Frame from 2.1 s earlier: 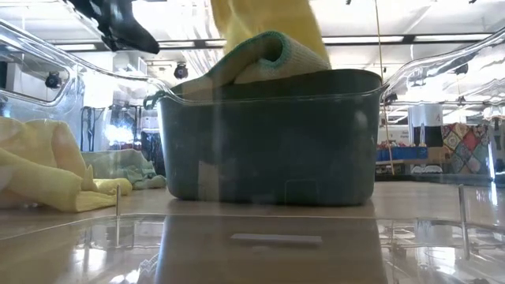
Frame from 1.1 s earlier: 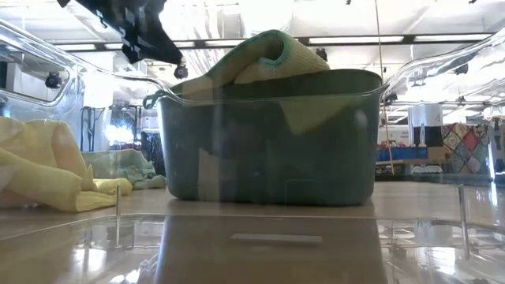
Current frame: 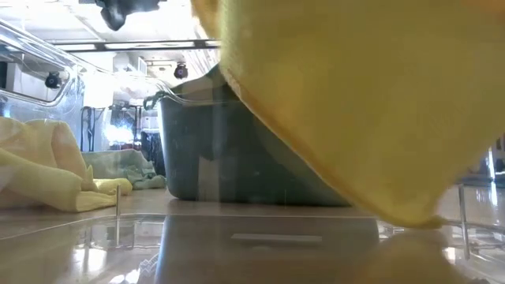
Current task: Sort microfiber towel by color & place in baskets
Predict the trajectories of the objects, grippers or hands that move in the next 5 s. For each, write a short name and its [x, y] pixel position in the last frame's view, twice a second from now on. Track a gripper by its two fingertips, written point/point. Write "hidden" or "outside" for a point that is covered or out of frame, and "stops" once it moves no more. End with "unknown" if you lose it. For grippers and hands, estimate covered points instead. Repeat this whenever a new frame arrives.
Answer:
yellow towel with orange stripe: [367, 75] [316, 83] [178, 114] [205, 138] [204, 146] [203, 154] [201, 162] stops
left gripper: [155, 9]/[163, 1] outside outside outside outside outside outside outside outside [122, 28]/[126, 21] [115, 25]/[118, 17]
right gripper: outside outside outside outside outside outside [262, 51]/[297, 51] [280, 75]/[312, 75] [274, 90]/[305, 91] [267, 105]/[299, 108] [264, 118]/[296, 122]

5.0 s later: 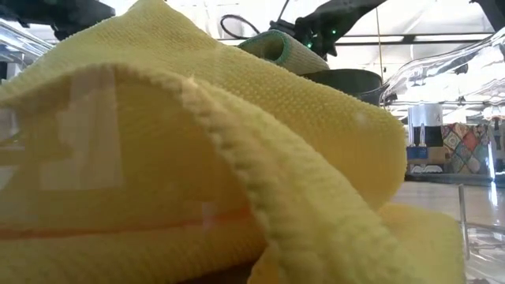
yellow towel with orange stripe: [201, 162] [201, 162] [201, 162] [201, 162] [201, 162] [201, 162] [201, 162] [201, 162] [201, 162] [201, 162] [185, 164]
clear plastic basket: [264, 177] [264, 177] [264, 177] [264, 177] [264, 177] [264, 177] [264, 177] [264, 177] [264, 177] [264, 177] [245, 177]
right gripper: [264, 118]/[296, 122] [267, 135]/[299, 139] [268, 139]/[300, 143] [268, 137]/[300, 141] [269, 141]/[301, 145] [274, 150]/[305, 153] [280, 158]/[308, 159] [280, 157]/[308, 158] [280, 160]/[308, 162] [276, 166]/[300, 167] [276, 170]/[292, 170]

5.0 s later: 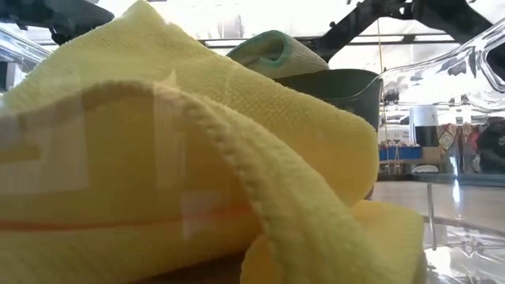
green microfiber towel: hidden hidden hidden hidden hidden [243, 73] [255, 64] [267, 54] [269, 55] [271, 63] [272, 65]
left gripper: [113, 26]/[116, 18] [113, 26]/[116, 18] [113, 26]/[116, 18] [113, 27]/[116, 19] [113, 27]/[116, 19] [112, 26]/[115, 17] [111, 23]/[113, 14] [110, 21]/[111, 11] [110, 19]/[109, 8] [108, 16]/[106, 5] [107, 21]/[104, 11]
right gripper: [276, 170]/[292, 170] [276, 170]/[282, 170] [266, 151]/[272, 151] [252, 111]/[259, 111] [243, 65]/[250, 65] [241, 29]/[248, 29] [261, 23]/[268, 23] [280, 18]/[288, 18] [276, 32]/[290, 32] [259, 32]/[291, 33] [235, 29]/[250, 33]

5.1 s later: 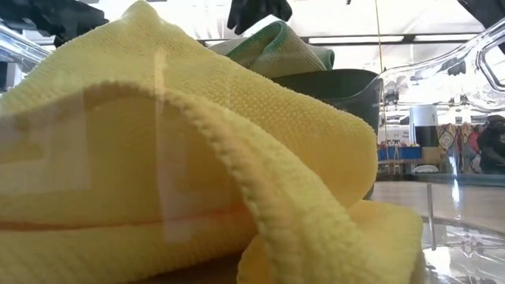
left gripper: [107, 23]/[103, 13] outside outside [95, 32]/[101, 28] [85, 60]/[109, 56] [86, 87]/[124, 83] [92, 118]/[132, 114] [98, 145]/[136, 142] [106, 163]/[136, 161] [114, 170]/[130, 169] [120, 160]/[126, 160]
right gripper: [230, 28]/[239, 34] [242, 32]/[251, 37] [261, 42]/[270, 44] [277, 62]/[285, 63] [281, 68]/[289, 68] [282, 68]/[290, 68] [283, 68]/[291, 68] [284, 69]/[292, 69] stops

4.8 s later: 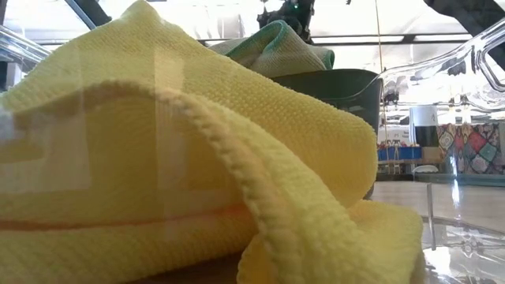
pale green microfiber towel: hidden hidden hidden [213, 32] [207, 30] [208, 30] [230, 38] [236, 45] stops
left gripper: [118, 170]/[125, 170] [122, 146]/[129, 146] [153, 78]/[160, 78] outside outside outside [229, 4]/[245, 2] outside [87, 51]/[118, 43] [67, 84]/[104, 78] [42, 125]/[86, 120]
right gripper: [287, 70]/[295, 70] [287, 70]/[295, 70] [287, 70]/[295, 70] [288, 72]/[296, 72] [290, 73]/[297, 73] [291, 74]/[299, 74] [295, 75]/[303, 75] stops

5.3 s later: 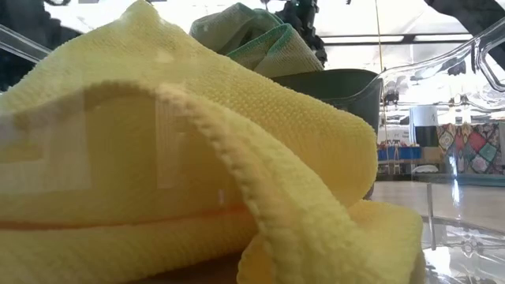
yellow towel with orange stripe: [185, 164] [185, 164] [185, 164] [186, 164] [189, 168] [191, 175] [189, 179] [190, 185] [193, 195] stops
yellow microfiber towel: hidden hidden hidden hidden [168, 26] [167, 18] [159, 30] [203, 43] [255, 60] [264, 63] [264, 63]
left gripper: [28, 150]/[75, 146] [42, 157]/[64, 154] [67, 118]/[75, 117] [91, 71]/[99, 69] outside outside outside outside outside outside outside

